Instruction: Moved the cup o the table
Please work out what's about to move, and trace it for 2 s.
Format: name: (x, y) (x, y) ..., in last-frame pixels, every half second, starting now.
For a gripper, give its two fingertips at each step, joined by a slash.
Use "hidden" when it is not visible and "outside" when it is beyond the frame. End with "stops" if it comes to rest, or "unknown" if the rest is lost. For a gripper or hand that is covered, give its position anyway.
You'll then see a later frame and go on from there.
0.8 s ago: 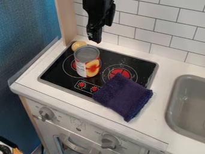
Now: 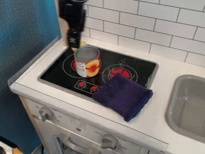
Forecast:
peach can: (87, 62) (87, 62) (87, 62) (95, 59) (119, 60)
black robot gripper: (74, 48)/(76, 48) (54, 59)/(57, 58) (55, 67)/(58, 65) (79, 68)/(81, 66) (105, 68)/(106, 65)

